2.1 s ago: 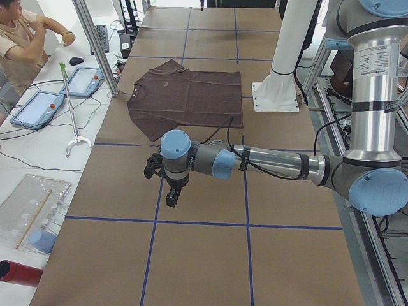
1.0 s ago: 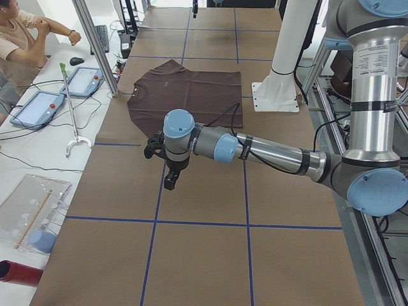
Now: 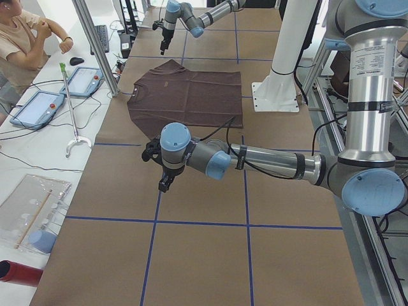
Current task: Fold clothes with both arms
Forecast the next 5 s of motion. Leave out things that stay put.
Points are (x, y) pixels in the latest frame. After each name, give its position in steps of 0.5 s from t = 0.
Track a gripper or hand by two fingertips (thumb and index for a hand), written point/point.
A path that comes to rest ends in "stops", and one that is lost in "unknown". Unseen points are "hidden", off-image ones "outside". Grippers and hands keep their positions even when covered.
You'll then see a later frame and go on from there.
hand on the left: (38, 25)/(40, 22) (37, 25)/(40, 21) (37, 29)/(41, 26) (38, 38)/(42, 35) (39, 42)/(44, 40) (42, 39)/(47, 36) (45, 35)/(49, 32) (46, 34)/(49, 31) (46, 33)/(49, 30) (45, 33)/(46, 29) (44, 32)/(44, 28)
hand on the right: (61, 48)/(62, 52) (53, 46)/(54, 51) (44, 46)/(45, 51) (36, 46)/(35, 51) (31, 43)/(29, 46) (31, 32)/(28, 32) (31, 22)/(27, 18) (29, 18)/(25, 13) (27, 16)/(23, 10) (28, 18)/(24, 12) (30, 20)/(26, 16)
robot's left gripper: (166, 188)/(178, 170) (166, 187)/(178, 169) (166, 184)/(178, 167) (166, 183)/(178, 165) (166, 182)/(178, 164) (166, 181)/(178, 163) (166, 178)/(178, 161) (165, 176)/(178, 159) (161, 169)/(173, 152) (151, 146)/(159, 130) (147, 139)/(151, 125)
robot's right gripper: (162, 56)/(166, 51) (164, 61)/(168, 56) (168, 62)/(171, 58) (169, 61)/(171, 57) (170, 62)/(173, 58) (172, 61)/(172, 60) (169, 62)/(169, 62) (165, 71)/(165, 70) (164, 73)/(165, 72) (165, 66)/(169, 61) (175, 53)/(179, 49)

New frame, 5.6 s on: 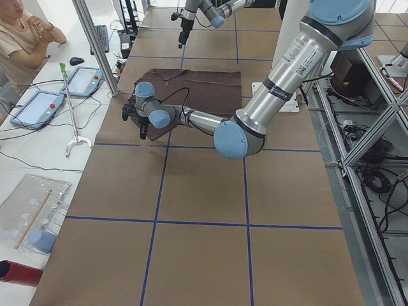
hand on the left: (43, 31)/(41, 27) (44, 32)/(43, 28) (32, 13)/(29, 11) (25, 2)/(20, 1) (25, 2)/(20, 1) (25, 2)/(20, 1) (25, 3)/(20, 1) (25, 5)/(20, 2) (25, 7)/(21, 4) (27, 8)/(22, 4) (28, 8)/(24, 4)
hand on the right: (33, 24)/(29, 20) (34, 25)/(30, 22) (29, 34)/(24, 35) (27, 40)/(20, 41) (28, 39)/(22, 39) (29, 38)/(23, 38) (29, 36)/(23, 36) (28, 34)/(22, 35) (26, 30)/(20, 32) (27, 31)/(20, 34) (28, 37)/(23, 39)
robot's left gripper: (146, 139)/(148, 129) (151, 141)/(153, 133) (152, 142)/(153, 135) (152, 142)/(153, 136) (152, 141)/(153, 137) (151, 129)/(151, 129) (156, 113)/(156, 112) (158, 110)/(158, 109) (156, 109)/(156, 109) (159, 105)/(159, 98) (176, 102)/(176, 92)
robot's right gripper: (181, 48)/(185, 45) (181, 47)/(185, 44) (181, 47)/(185, 44) (181, 47)/(185, 44) (181, 47)/(185, 43) (182, 47)/(185, 43) (182, 47)/(186, 44) (182, 48)/(186, 44) (182, 48)/(186, 44) (184, 51)/(189, 48) (205, 65)/(212, 61)

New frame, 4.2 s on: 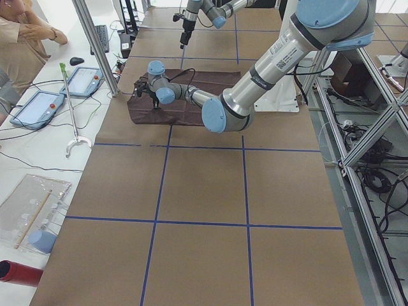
hand on the right: (25, 28)/(18, 31) (27, 34)/(21, 37) (29, 38)/(23, 40) stops
robot's left gripper: (156, 108)/(156, 107) (167, 102)/(167, 93) (179, 104)/(179, 94) (179, 106)/(180, 96) (180, 105)/(180, 94) (180, 105)/(180, 95) (180, 105)/(180, 95) (180, 103)/(180, 92) (195, 103)/(193, 92) (216, 109)/(213, 98) (231, 120)/(228, 111)
robot's right gripper: (182, 49)/(186, 45) (191, 55)/(196, 53) (216, 70)/(223, 66) (229, 75)/(235, 71) (233, 75)/(240, 70) (236, 75)/(242, 70) (237, 74)/(241, 71) (240, 72)/(240, 72) (240, 70)/(240, 70) stops

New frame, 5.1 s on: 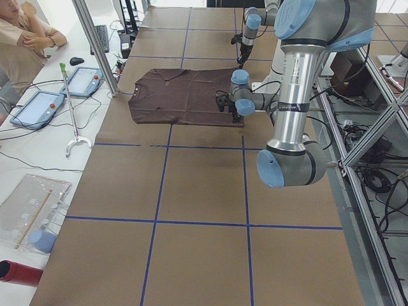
dark brown T-shirt: (188, 97) (188, 97) (188, 97) (189, 97) (191, 96) (191, 95) (183, 96) (175, 96) (170, 96) stops
robot's left gripper: (233, 122)/(229, 112) (243, 127)/(239, 118) (243, 129)/(240, 122) (242, 127)/(241, 125) (243, 119)/(243, 118) (248, 108)/(248, 108) (216, 104)/(216, 104) (177, 113)/(177, 113) (157, 112)/(157, 112) (149, 113)/(149, 113) (147, 116)/(147, 115)
robot's right gripper: (241, 68)/(241, 67) (241, 68)/(241, 68) (241, 68)/(241, 68) (241, 68)/(241, 67) (241, 67)/(241, 67) (243, 62)/(243, 62) (220, 64)/(220, 64) (186, 62)/(187, 62) (168, 63)/(168, 63) (162, 64)/(163, 63) (162, 64)/(162, 64)

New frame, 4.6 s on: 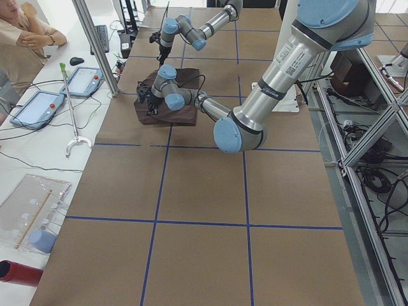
dark brown T-shirt: (168, 96) (168, 96) (168, 96) (168, 96) (168, 96) (168, 96) (170, 96) (187, 92) (204, 87) (216, 84) (216, 84)
hand on the left: (24, 8)/(21, 5) (24, 8)/(21, 5) (24, 8)/(21, 5) (24, 8)/(21, 5) (24, 8)/(21, 5) (24, 8)/(21, 5) (24, 8)/(21, 5) (25, 8)/(23, 5) (27, 8)/(24, 5) (28, 9)/(26, 6) (29, 14)/(29, 11)
hand on the right: (28, 37)/(22, 39) (28, 37)/(22, 39) (28, 37)/(22, 39) (28, 37)/(22, 39) (28, 37)/(22, 39) (28, 37)/(22, 39) (28, 37)/(22, 39) (28, 37)/(22, 39) (29, 38)/(22, 39) (30, 38)/(24, 39) (36, 38)/(30, 36)
robot's left gripper: (148, 115)/(148, 115) (147, 116)/(147, 115) (148, 119)/(146, 114) (149, 123)/(148, 115) (149, 121)/(148, 114) (150, 121)/(148, 113) (150, 121)/(148, 113) (151, 117)/(150, 109) (167, 103)/(166, 95) (179, 97)/(178, 89) (199, 98)/(196, 89)
robot's right gripper: (162, 64)/(162, 64) (162, 65)/(162, 64) (162, 65)/(165, 62) (187, 68)/(192, 65) (197, 72)/(203, 69) (195, 73)/(201, 69) (197, 72)/(198, 71) (209, 67)/(209, 67) (247, 59)/(247, 58) (245, 57)/(250, 53) (210, 54)/(217, 52)

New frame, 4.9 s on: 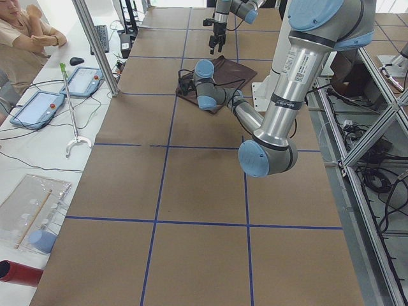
dark brown T-shirt: (216, 84) (216, 84) (216, 84) (215, 85) (215, 86) (212, 87) (201, 90) (190, 93) (186, 94) stops
hand on the left: (29, 11)/(29, 8) (30, 27)/(32, 27) (31, 42)/(35, 45) (29, 34)/(31, 34) (27, 26)/(28, 23) (25, 20)/(24, 14) (21, 22)/(17, 16) (18, 24)/(11, 17) stops
hand on the right: (34, 38)/(29, 37) (42, 34)/(37, 32) (48, 31)/(44, 28) (46, 40)/(42, 40) (44, 49)/(40, 51) (42, 56)/(38, 60) stops
robot's left gripper: (197, 97)/(194, 88) (209, 106)/(205, 98) (214, 111)/(210, 105) (217, 114)/(213, 108) (215, 114)/(214, 112) (205, 113)/(205, 112) (178, 111)/(178, 110) (149, 105)/(149, 105) (144, 101)/(144, 98) (158, 100)/(158, 94) (160, 107)/(159, 92)
robot's right gripper: (213, 55)/(220, 53) (202, 54)/(209, 52) (200, 55)/(207, 53) (200, 56)/(207, 54) (200, 57)/(207, 54) (199, 56)/(206, 54) (199, 56)/(206, 54) (198, 56)/(205, 55) (200, 62)/(206, 61) (207, 74)/(212, 71) (214, 85)/(216, 77)

